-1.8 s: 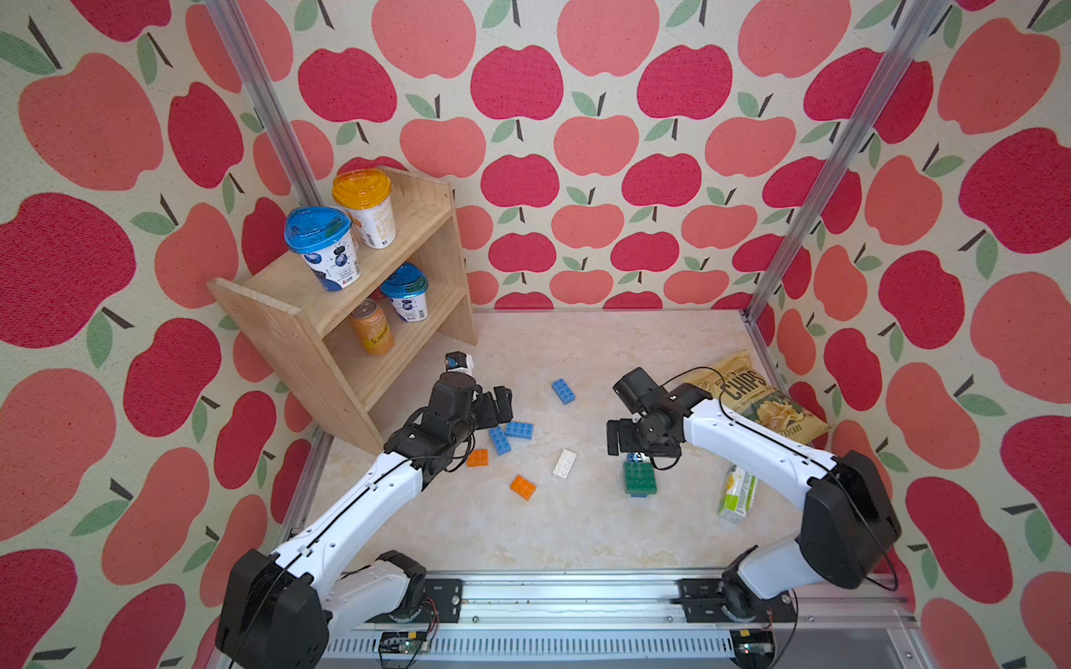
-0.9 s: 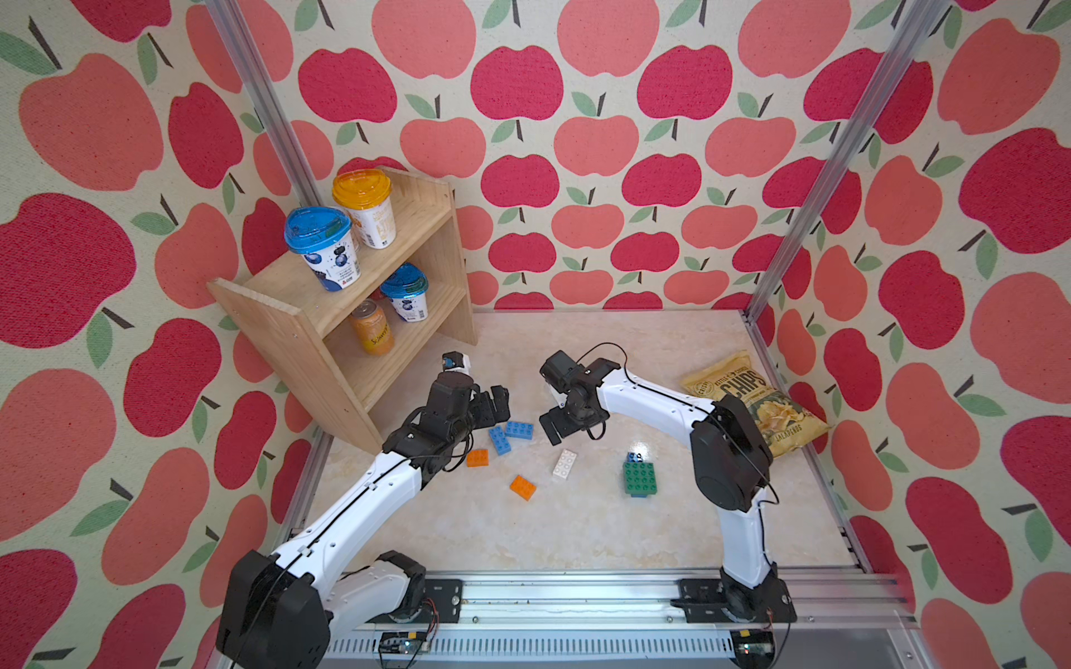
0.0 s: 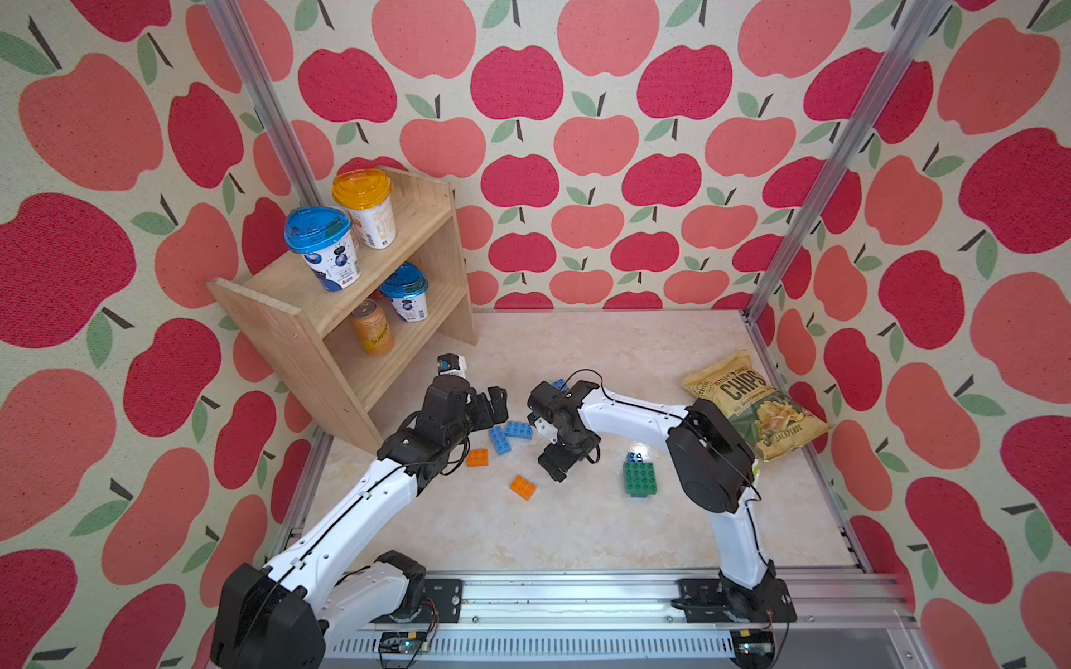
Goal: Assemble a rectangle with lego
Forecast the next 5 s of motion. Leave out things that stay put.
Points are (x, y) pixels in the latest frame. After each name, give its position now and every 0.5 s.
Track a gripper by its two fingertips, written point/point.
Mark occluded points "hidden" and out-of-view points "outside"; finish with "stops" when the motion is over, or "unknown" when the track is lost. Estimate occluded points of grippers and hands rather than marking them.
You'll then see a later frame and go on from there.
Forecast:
robot's right gripper: (554, 478)/(579, 453) (558, 468)/(580, 452) (563, 444)/(591, 438) (618, 443)/(649, 448) (623, 447)/(653, 454) (621, 451)/(650, 458) (620, 454)/(649, 461) (621, 452)/(651, 460) (628, 437)/(657, 448) stops

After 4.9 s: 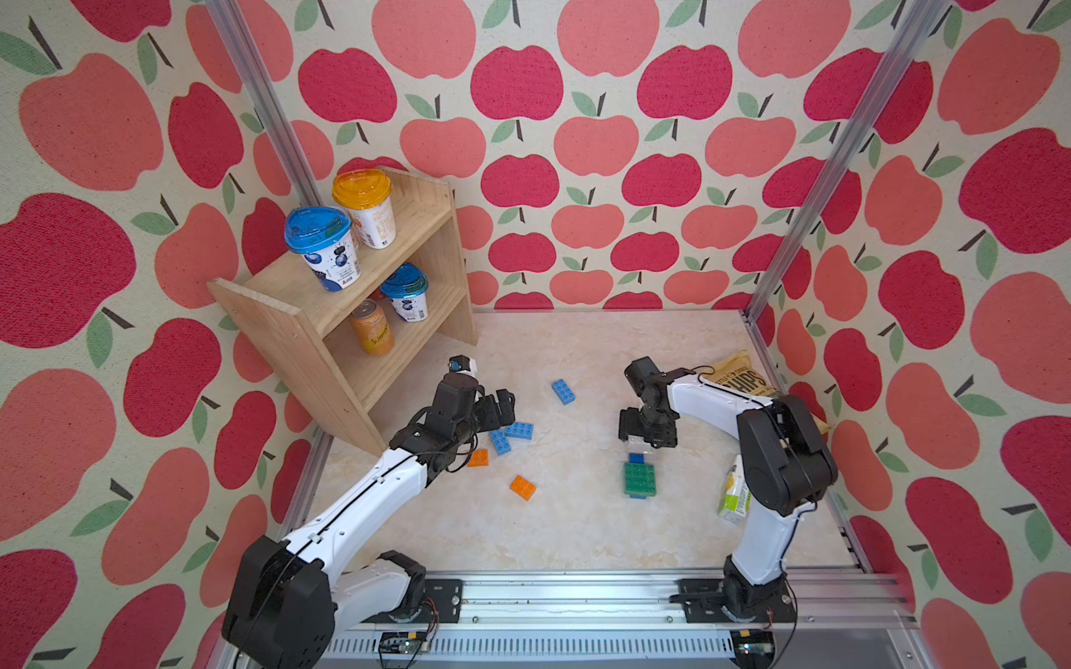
robot's left gripper: (475, 405)/(513, 397) (475, 405)/(513, 397) (474, 404)/(513, 397) (474, 404)/(513, 396) (475, 404)/(513, 396) (476, 405)/(515, 398) (477, 405)/(515, 398) (477, 405)/(515, 398) (477, 405)/(515, 398) (529, 419)/(564, 441) (589, 470)/(611, 512)
robot's right gripper: (624, 439)/(656, 444) (629, 442)/(655, 444) (616, 439)/(643, 440) (612, 444)/(640, 446) (621, 456)/(649, 458) (623, 457)/(652, 460) (623, 461)/(651, 464) (624, 461)/(652, 465) (626, 460)/(654, 466) stops

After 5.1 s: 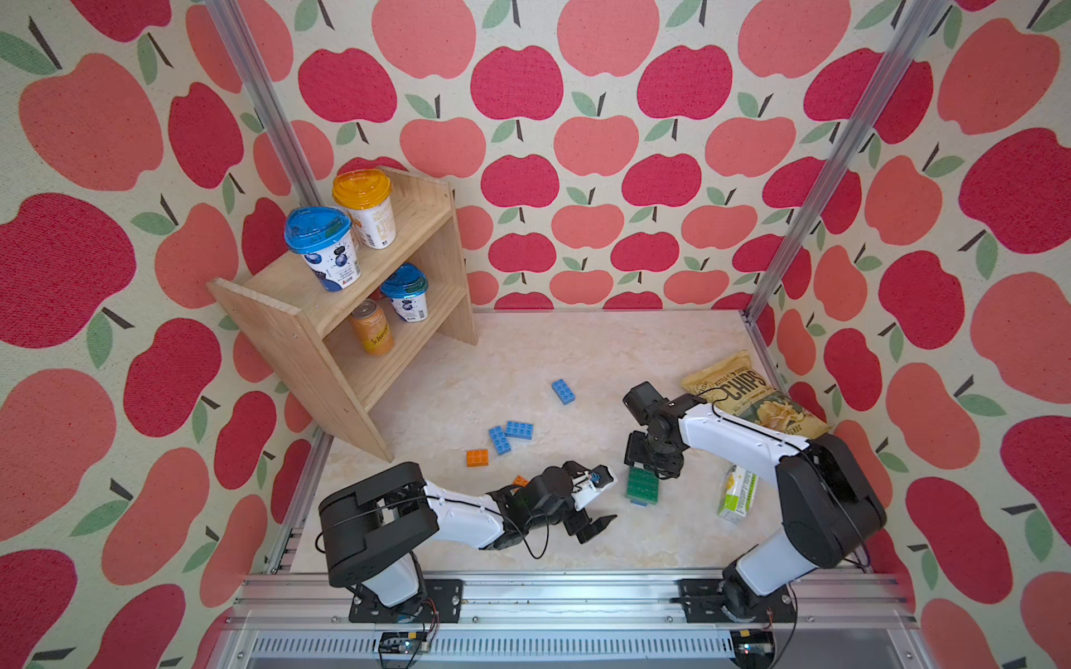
robot's left gripper: (594, 474)/(615, 516) (610, 468)/(632, 508) (612, 461)/(636, 499) (612, 461)/(636, 499) (610, 461)/(635, 497) (609, 461)/(635, 497) (608, 461)/(634, 497) (606, 459)/(632, 494) (602, 458)/(628, 495) (600, 452)/(627, 489) (579, 436)/(611, 468)
robot's right gripper: (631, 463)/(659, 471) (631, 463)/(659, 471) (629, 463)/(657, 470) (624, 462)/(652, 468) (621, 463)/(649, 467) (620, 466)/(648, 469) (619, 463)/(647, 466) (618, 459)/(646, 462) (611, 457)/(638, 461) stops

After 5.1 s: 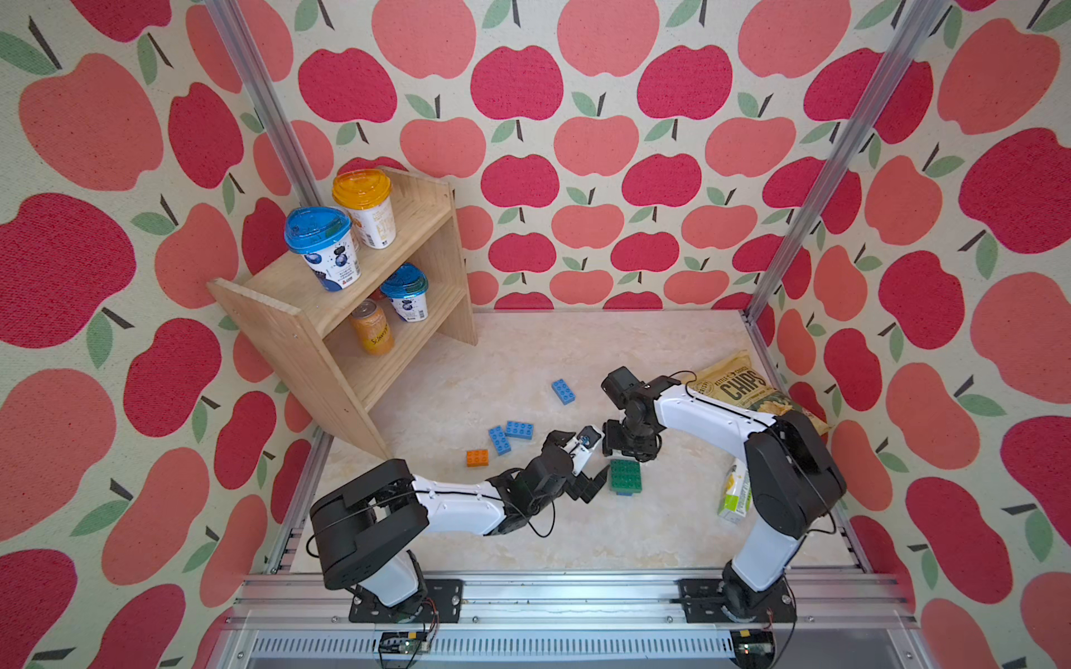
green and blue lego assembly: (626, 473) (625, 474) (624, 476) (624, 477) (624, 477) (624, 477) (626, 473) (633, 460) (640, 442) stops
white lego brick: (626, 455) (626, 456) (626, 457) (626, 458) (626, 458) (626, 458) (628, 454) (633, 440) (637, 422) stops
robot's left gripper: (575, 435)/(608, 466) (568, 434)/(601, 463) (564, 433)/(598, 462) (563, 433)/(597, 462) (560, 435)/(593, 463) (555, 429)/(589, 457) (551, 427)/(585, 453) (546, 424)/(581, 450) (542, 421)/(578, 445) (537, 416)/(574, 439) (459, 415)/(503, 410)
robot's right gripper: (606, 454)/(633, 457) (609, 456)/(637, 460) (608, 459)/(636, 462) (609, 460)/(637, 464) (609, 461)/(637, 466) (610, 462)/(638, 469) (610, 462)/(638, 468) (619, 438)/(645, 440) (624, 426)/(650, 427) (616, 425)/(654, 427) (597, 421)/(638, 417)

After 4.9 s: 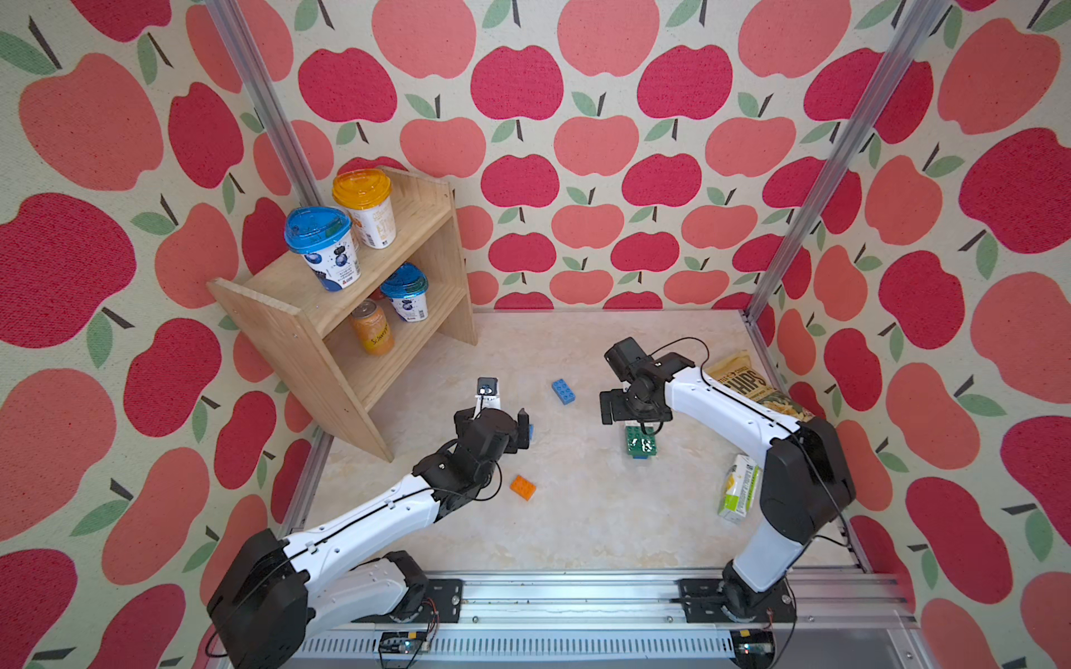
orange lego brick: (522, 487) (522, 487) (522, 487) (530, 482) (551, 464) (566, 448) (566, 448) (566, 448) (566, 448) (566, 448) hidden
robot's left gripper: (478, 410)/(523, 412) (423, 435)/(464, 416) (419, 444)/(460, 425) (417, 447)/(458, 426) (426, 446)/(467, 428) (436, 445)/(477, 430) (432, 440)/(473, 423) (395, 440)/(433, 414) stops
robot's right gripper: (607, 416)/(648, 414) (524, 472)/(561, 452) (514, 489)/(546, 468) (518, 493)/(540, 478) (548, 464)/(560, 462) (558, 451)/(573, 450) (547, 448)/(579, 444) (474, 449)/(501, 428) (458, 460)/(481, 435) (464, 469)/(482, 448) (471, 468)/(484, 453)

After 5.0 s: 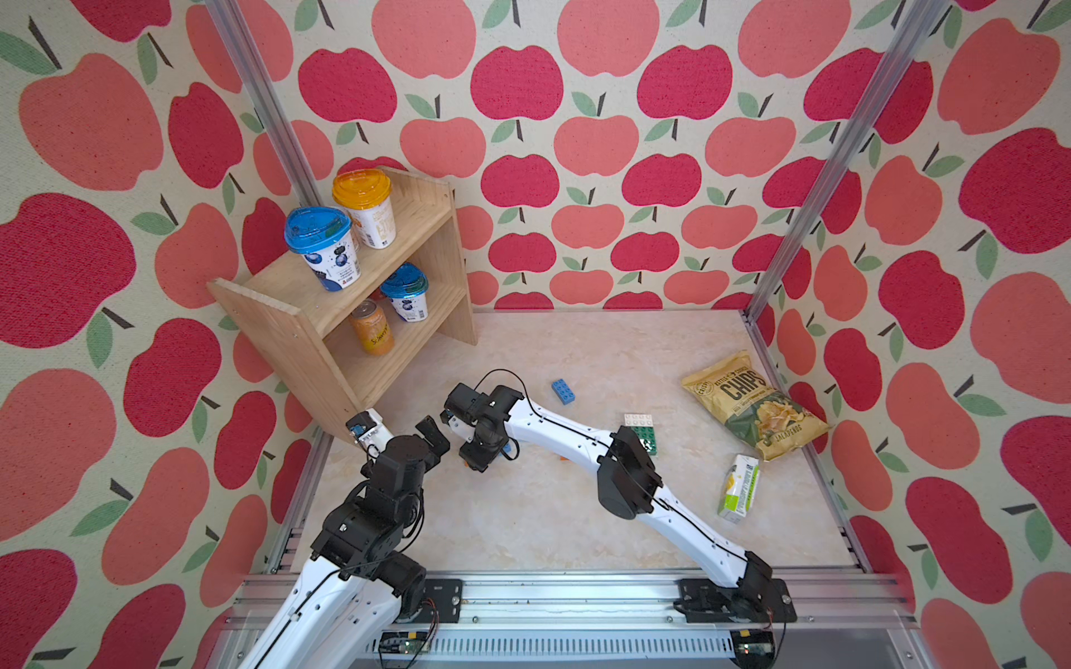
robot's left gripper: (392, 447)/(431, 419) (392, 447)/(431, 419) (403, 446)/(442, 420) (436, 438)/(475, 417) (446, 435)/(483, 414) stops
robot's right gripper: (471, 468)/(484, 453) (474, 464)/(484, 455) (503, 446)/(516, 440) (566, 473)/(580, 470) (565, 483)/(579, 481) (562, 479)/(576, 478) (561, 476)/(575, 476) (560, 474)/(574, 474) (560, 474)/(574, 474) (560, 474)/(574, 474) (547, 471)/(578, 473)

